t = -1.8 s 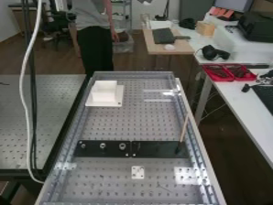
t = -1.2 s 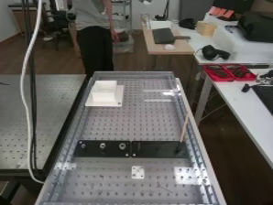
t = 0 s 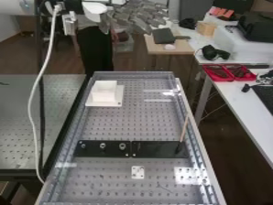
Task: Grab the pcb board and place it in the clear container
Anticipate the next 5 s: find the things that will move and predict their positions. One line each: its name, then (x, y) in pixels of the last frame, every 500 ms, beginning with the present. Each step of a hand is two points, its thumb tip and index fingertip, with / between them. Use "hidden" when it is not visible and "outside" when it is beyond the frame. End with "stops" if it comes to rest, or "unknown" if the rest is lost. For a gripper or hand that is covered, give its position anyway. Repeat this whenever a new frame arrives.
five-fingered robot hand: (139, 15)/(167, 10) (141, 26)/(166, 21) (141, 32)/(165, 28) (140, 36)/(165, 32) (138, 45)/(163, 43) (139, 63)/(167, 59) (139, 80)/(171, 75) (139, 96)/(171, 92) (138, 110)/(168, 110) (137, 124)/(165, 127) (138, 133)/(160, 132)
human hand, black glove on the left: outside outside outside outside outside outside (114, 10)/(119, 12) (114, 13)/(118, 15) (112, 18)/(117, 21) (111, 23)/(115, 26) (112, 25)/(115, 28)

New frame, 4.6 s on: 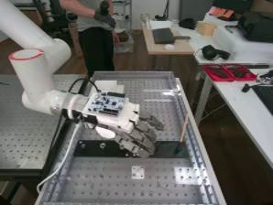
five-fingered robot hand: (136, 127)/(163, 130) (138, 134)/(160, 133) (137, 134)/(162, 129) (136, 134)/(164, 126) (136, 135)/(164, 126) (136, 138)/(163, 127) (136, 142)/(163, 129) stops
human hand, black glove on the left: (112, 23)/(114, 27) (112, 25)/(115, 28) (112, 25)/(115, 28) (112, 25)/(115, 28) (112, 26)/(115, 29) (112, 29)/(115, 31) stops

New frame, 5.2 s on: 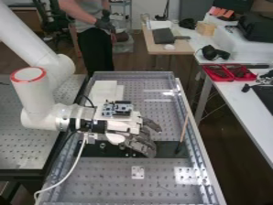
small dark circuit board: hidden hidden hidden hidden hidden hidden hidden (140, 97) (145, 73) (149, 69) (151, 78)
five-fingered robot hand: (136, 143)/(161, 132) (137, 144)/(162, 133) (137, 144)/(161, 133) (137, 145)/(160, 134) (137, 145)/(160, 134) (136, 142)/(162, 129) (135, 128)/(163, 113) (136, 97)/(164, 83) (141, 73)/(164, 59) (146, 69)/(166, 56) (149, 78)/(168, 66)
human hand, black glove on the left: (112, 30)/(115, 33) (112, 31)/(116, 33) (112, 31)/(116, 34) (112, 32)/(116, 34) (112, 30)/(116, 32) (112, 22)/(116, 24) (112, 11)/(116, 13) (112, 2)/(116, 3) outside (119, 7)/(124, 8) (122, 14)/(127, 15)

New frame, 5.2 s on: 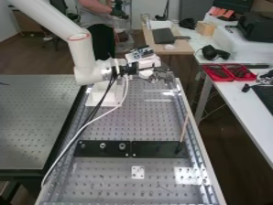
small dark circuit board: (152, 81) (156, 87) (159, 89) (162, 92) stops
five-fingered robot hand: (150, 81)/(169, 70) (153, 86)/(170, 75) (152, 82)/(172, 71) (150, 75)/(171, 64) (146, 61)/(171, 46) (142, 46)/(171, 31) (139, 34)/(174, 24) (141, 34)/(176, 25) (144, 42)/(178, 35) (146, 47)/(180, 40) (148, 45)/(183, 37)
human hand, bare on the right: (116, 41)/(118, 44) (115, 41)/(118, 44) (118, 40)/(121, 43) (120, 39)/(125, 42) outside outside outside outside (149, 29)/(154, 32) (151, 33)/(156, 36) outside

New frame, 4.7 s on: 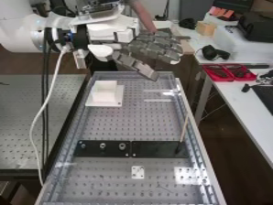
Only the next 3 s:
five-fingered robot hand: (147, 48)/(180, 41) (148, 43)/(184, 35) (149, 37)/(183, 28) (148, 36)/(182, 26) (147, 35)/(180, 26) stops

